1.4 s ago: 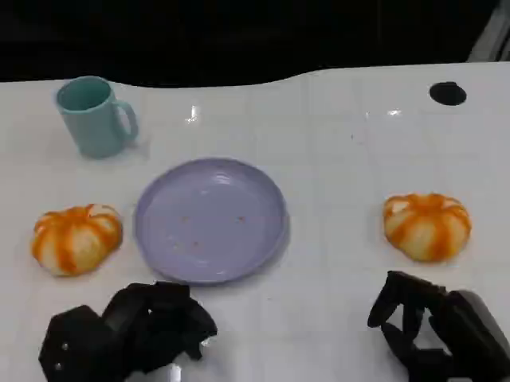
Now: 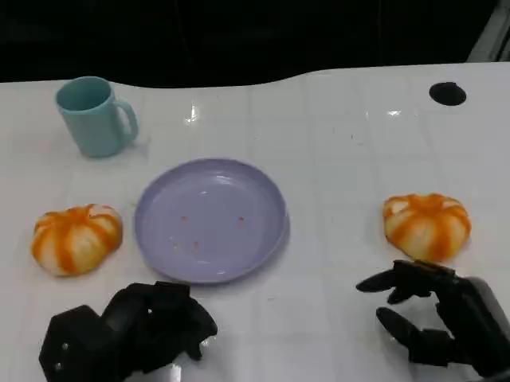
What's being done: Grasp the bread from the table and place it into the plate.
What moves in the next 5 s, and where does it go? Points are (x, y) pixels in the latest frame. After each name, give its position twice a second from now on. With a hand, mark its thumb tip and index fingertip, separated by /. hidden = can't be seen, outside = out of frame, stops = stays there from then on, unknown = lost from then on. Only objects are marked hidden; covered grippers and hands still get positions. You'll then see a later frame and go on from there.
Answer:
orange-striped bread bun: (427, 227) (427, 227) (427, 227) (427, 227) (425, 226) (431, 222) (399, 206) (319, 204) (283, 211) (247, 219) (226, 224)
left robot hand: (197, 357)/(214, 332) (197, 357)/(215, 332) (198, 357)/(215, 332) (198, 357)/(216, 332) (200, 357)/(217, 333) (201, 357)/(217, 333) (203, 357)/(219, 332) (203, 358)/(220, 334) (205, 359)/(222, 335) (206, 361)/(224, 336) (208, 361)/(226, 337)
right robot hand: (378, 311)/(356, 287) (397, 285)/(389, 215) (405, 266)/(399, 180) (408, 260)/(400, 178) (411, 257)/(400, 199) (414, 253)/(407, 211) (388, 241)/(380, 206) (318, 238)/(304, 203) (286, 238)/(267, 189) (254, 238)/(230, 176) (257, 248)/(230, 185)

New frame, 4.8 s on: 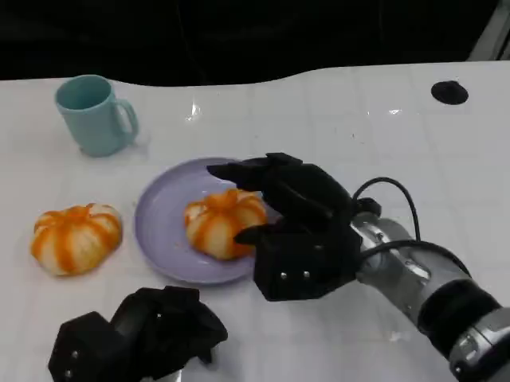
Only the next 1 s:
right robot hand: (234, 238)/(207, 168) (290, 262)/(265, 211) (346, 287)/(323, 254)

